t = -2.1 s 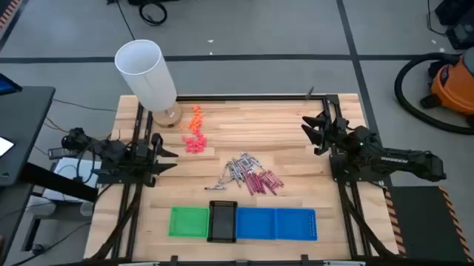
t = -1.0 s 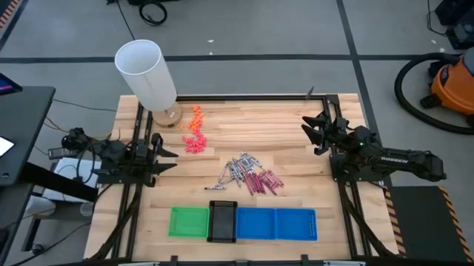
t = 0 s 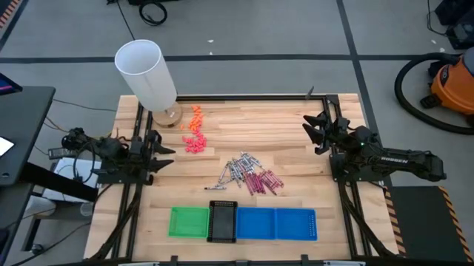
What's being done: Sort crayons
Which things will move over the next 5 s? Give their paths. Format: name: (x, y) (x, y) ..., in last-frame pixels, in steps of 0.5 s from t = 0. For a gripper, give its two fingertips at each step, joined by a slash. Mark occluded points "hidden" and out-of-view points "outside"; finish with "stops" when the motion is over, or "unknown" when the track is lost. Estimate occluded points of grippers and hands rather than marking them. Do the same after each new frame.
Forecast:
robot's left gripper: (175, 153)/(174, 161) (176, 153)/(174, 161) (186, 143)/(188, 150) (191, 139)/(194, 145) (192, 139)/(195, 145) (205, 138)/(208, 145) (214, 144)/(217, 152) (212, 152)/(215, 159) stops
robot's right gripper: (303, 123)/(303, 116) (307, 121)/(306, 115) (288, 127)/(290, 122) (269, 133)/(271, 126) (252, 147)/(254, 139) (253, 156)/(256, 148) (249, 168)/(251, 160) (260, 167)/(263, 160) (260, 168)/(263, 161) (260, 167)/(261, 164) (260, 166)/(261, 165)

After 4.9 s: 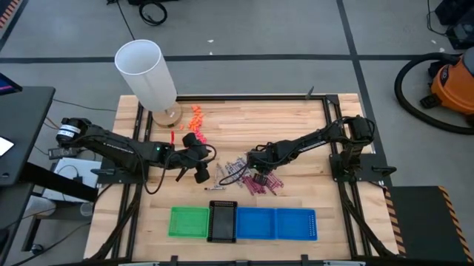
gray crayon: (247, 165) hidden hidden (254, 219) stops
robot's right gripper: (260, 166)/(261, 165) (258, 165)/(259, 163) (258, 198)/(258, 197) (261, 220)/(261, 218) (262, 223)/(262, 220) (257, 206)/(257, 200) (252, 177)/(253, 172) (248, 165)/(249, 160) (253, 153)/(255, 149) (253, 158)/(255, 154) (256, 162)/(258, 158)

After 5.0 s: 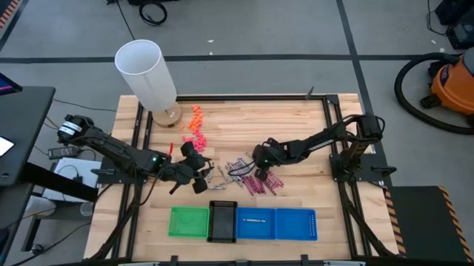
gray crayon: (252, 158) (252, 160) hidden hidden (256, 223) stops
robot's left gripper: (211, 160)/(214, 167) (211, 163)/(213, 170) (207, 166)/(209, 173) (215, 159)/(216, 167) (213, 161)/(215, 169) (209, 173)/(210, 180) (208, 172)/(210, 179) (208, 172)/(210, 179) (208, 168)/(210, 175) (209, 166)/(212, 172) (213, 168)/(218, 174)
robot's right gripper: (256, 162)/(257, 158) (259, 161)/(259, 160) (261, 174)/(261, 172) (264, 208)/(264, 207) (263, 223)/(263, 222) (265, 222)/(264, 217) (260, 209)/(259, 203) (257, 187)/(258, 181) (257, 169)/(258, 164) (256, 165)/(258, 159) (256, 164)/(258, 158)

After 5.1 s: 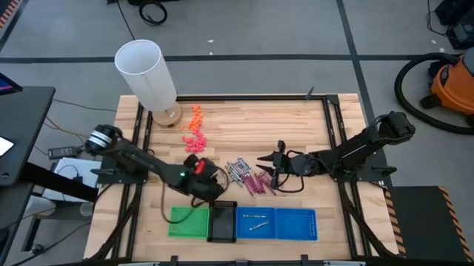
robot's left gripper: (213, 167)/(217, 173) (210, 168)/(215, 173) (208, 171)/(213, 175) (207, 172)/(209, 174) (203, 171)/(203, 171) (198, 191)/(198, 192) (190, 217)/(190, 218) (189, 218)/(190, 220) (196, 205)/(196, 213) (209, 181)/(209, 189) (217, 181)/(216, 188)

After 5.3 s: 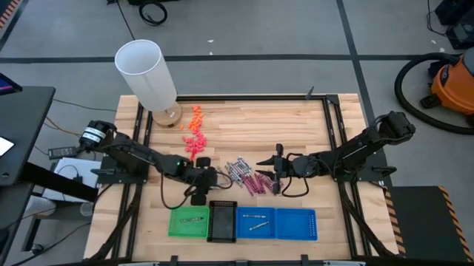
robot's left gripper: (213, 182)/(212, 189) (211, 186)/(211, 193) (211, 188)/(211, 191) (207, 185)/(207, 185) (194, 194)/(194, 194) (182, 221)/(182, 222) (182, 229)/(182, 230) (183, 225)/(182, 229) (190, 216)/(189, 221) (193, 207)/(193, 213) (201, 197)/(201, 203)

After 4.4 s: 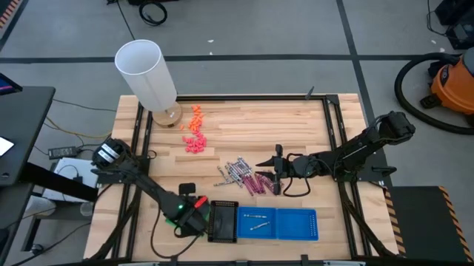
robot's left gripper: (194, 205)/(194, 211) (199, 201)/(198, 207) (214, 185)/(213, 191) (221, 176)/(220, 181) (223, 183)/(223, 188) (222, 182)/(223, 187) (221, 184)/(221, 184) (213, 177)/(213, 177) (196, 189)/(196, 189) (187, 205)/(187, 206) (182, 211)/(182, 211)

